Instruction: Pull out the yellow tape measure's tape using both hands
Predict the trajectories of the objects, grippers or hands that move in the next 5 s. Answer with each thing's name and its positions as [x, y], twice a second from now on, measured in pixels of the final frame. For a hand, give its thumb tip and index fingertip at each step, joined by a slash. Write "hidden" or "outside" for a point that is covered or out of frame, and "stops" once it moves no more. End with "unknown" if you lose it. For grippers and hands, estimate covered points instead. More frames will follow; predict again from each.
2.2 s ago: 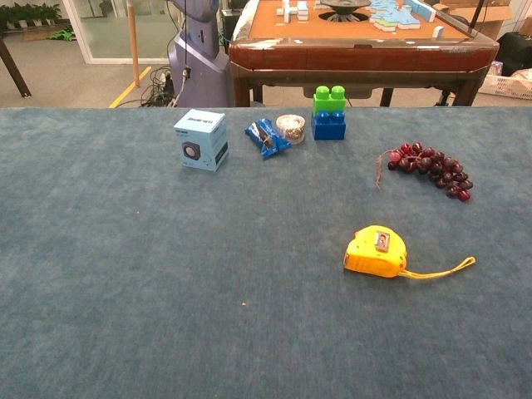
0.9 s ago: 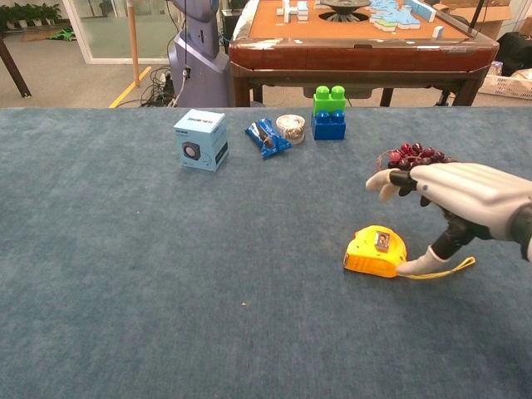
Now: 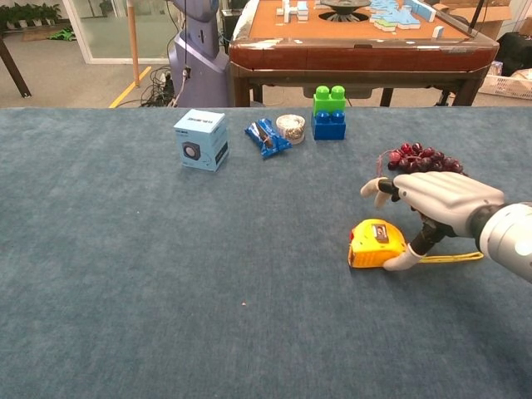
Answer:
yellow tape measure: [377, 244] [376, 240] [377, 239] [377, 239] [374, 236] [363, 224] [303, 181] [230, 164] [200, 159] [179, 158] [169, 157]
left robot hand: outside outside outside outside outside outside outside [45, 153]/[54, 89] [79, 161]/[87, 101] [101, 163]/[108, 105] [119, 164]/[123, 107]
right robot hand: [384, 266]/[362, 194] [372, 261]/[348, 199] [379, 259]/[355, 205] [381, 260]/[358, 213] [377, 256]/[355, 211] [366, 245]/[346, 201] [304, 202]/[291, 157] [228, 184]/[227, 139] [199, 179]/[203, 135] [178, 178]/[185, 134] [166, 176]/[176, 133]

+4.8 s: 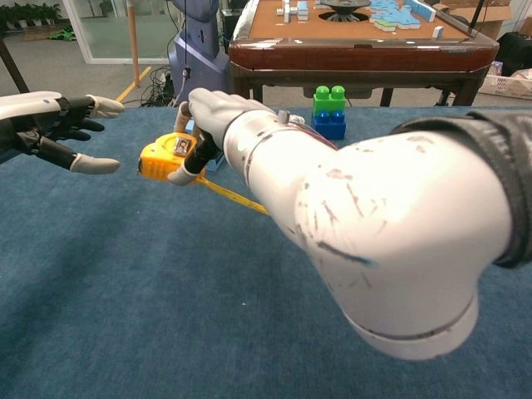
yellow tape measure: [170, 158] [167, 155] [163, 154] [160, 155] [156, 158] [155, 162] [158, 160] [163, 160] [168, 160] [174, 160] [178, 159]
left robot hand: [118, 165]/[123, 108] [122, 161]/[122, 104] [125, 160]/[123, 104] [127, 160]/[126, 108] [129, 164]/[126, 110] [129, 167]/[126, 113] [125, 167]/[120, 114] [114, 164]/[110, 117] [101, 159]/[101, 125] [93, 156]/[101, 139] [90, 155]/[99, 152]
right robot hand: [168, 177]/[177, 134] [163, 174]/[175, 131] [158, 173]/[172, 131] [155, 174]/[170, 132] [150, 176]/[165, 136] [149, 179]/[164, 139] [153, 175]/[168, 138] [158, 174]/[173, 137] [164, 174]/[178, 138] [169, 173]/[184, 137] [173, 172]/[187, 137]

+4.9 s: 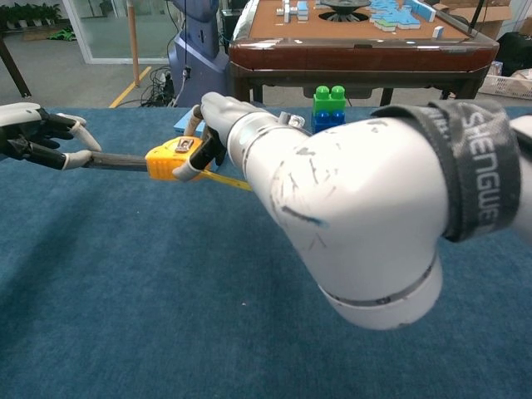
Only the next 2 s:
yellow tape measure: [177, 159] [180, 158] [187, 157] [213, 157] [250, 160]
left robot hand: [91, 155]/[100, 151] [86, 155]/[94, 155] [83, 153]/[91, 155] [74, 150]/[81, 153] [64, 147]/[73, 149]
right robot hand: [173, 172]/[187, 137] [175, 172]/[189, 136] [184, 171]/[195, 136] [209, 170]/[219, 136] [248, 174]/[253, 137]

